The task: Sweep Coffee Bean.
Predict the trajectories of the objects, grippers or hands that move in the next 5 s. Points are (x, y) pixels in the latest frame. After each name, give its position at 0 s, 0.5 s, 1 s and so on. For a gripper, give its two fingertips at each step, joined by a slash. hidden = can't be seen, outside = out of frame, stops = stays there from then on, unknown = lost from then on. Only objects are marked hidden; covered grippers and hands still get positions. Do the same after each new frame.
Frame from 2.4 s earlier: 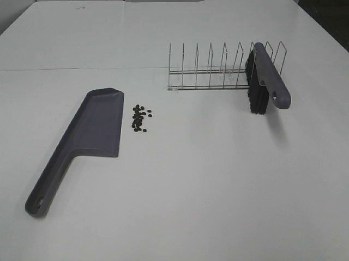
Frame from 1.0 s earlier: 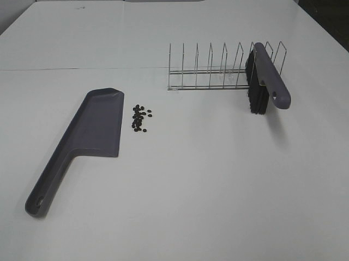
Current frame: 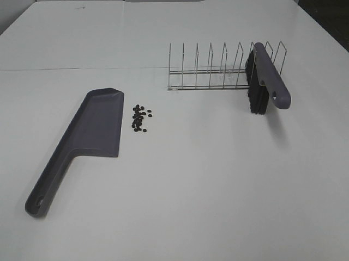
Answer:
dark grey dustpan: (83, 140) (83, 140) (83, 140) (83, 140) (83, 140) (83, 140) (83, 140) (83, 140) (83, 140) (80, 140) (76, 126)
left gripper: outside outside outside outside outside outside (0, 158)/(33, 158) (14, 178)/(56, 178) (25, 183)/(62, 184) (33, 184)/(59, 186) (33, 172)/(54, 174)

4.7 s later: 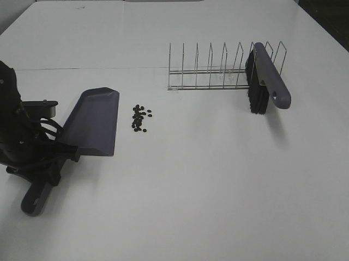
dark grey dustpan: (79, 139) (74, 114) (74, 113) (74, 114) (74, 114) (74, 114) (74, 114) (74, 114) (74, 114) (74, 117) (71, 117)
grey hand brush with black bristles: (264, 79) (264, 79) (264, 79) (264, 79) (264, 79) (264, 79) (264, 79) (264, 77) (273, 65) (281, 16) (284, 14)
left gripper: (35, 183)/(55, 185) (31, 162)/(53, 164) (31, 161)/(52, 163) (31, 162)/(52, 163) (31, 162)/(52, 163) (31, 162)/(52, 163) (31, 162)/(52, 163) (31, 162)/(52, 163) (31, 162)/(52, 163) (30, 164)/(51, 166) (29, 164)/(50, 166)
right gripper: outside outside outside outside outside (256, 40)/(283, 35) (256, 58)/(278, 54) (255, 74)/(274, 71) (260, 61)/(280, 57) (264, 8)/(285, 4) (261, 7)/(284, 1)

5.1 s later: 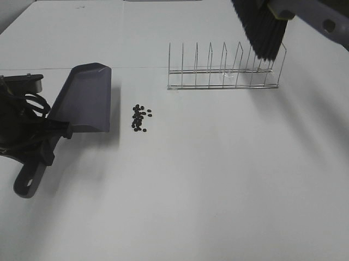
dark grey dustpan: (71, 117) (79, 139) (84, 144) (87, 145) stops
grey hand brush with black bristles: (284, 15) (257, 75) (228, 103) (189, 118) (169, 99) (156, 71) (213, 23) (293, 39) (302, 68) (294, 86) (286, 82)
pile of coffee beans: (140, 118) (140, 118) (140, 118) (140, 118) (122, 123) (99, 129) (94, 130) stops
left gripper: (29, 164)/(50, 166) (37, 184)/(57, 186) (43, 190)/(63, 192) (46, 191)/(67, 192) stops
right gripper: (260, 8)/(284, 1) (234, 68)/(257, 63) (205, 99)/(226, 94) (169, 119)/(187, 113) (148, 98)/(166, 92) (132, 69)/(152, 61) (186, 16)/(208, 10) (272, 35)/(295, 29) (283, 65)/(305, 59) (275, 81)/(295, 76) (267, 76)/(287, 72)

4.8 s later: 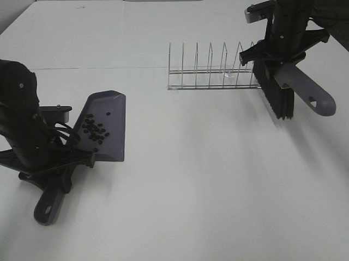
dark grey dustpan: (87, 145) (87, 145) (90, 141) (92, 138) (103, 137) (111, 142) (116, 147) stops
grey hand brush with black bristles: (288, 85) (281, 77) (278, 77) (275, 77) stops
pile of coffee beans: (95, 130) (95, 130) (96, 127) (98, 123) (108, 122) (117, 127) (121, 132) stops
left gripper: (46, 191)/(67, 193) (46, 191)/(67, 193) (49, 187)/(69, 189) (51, 184)/(72, 186) (61, 183)/(83, 185) (71, 183)/(98, 184) (77, 181)/(110, 181) (54, 146)/(90, 147) (0, 127)/(11, 127) outside outside
right gripper: (269, 80)/(289, 75) (264, 71)/(283, 67) (262, 67)/(285, 63) (260, 63)/(286, 60) (258, 59)/(287, 57) (262, 61)/(293, 58) (267, 64)/(299, 59) (275, 50)/(311, 45) (309, 81)/(348, 73) outside outside

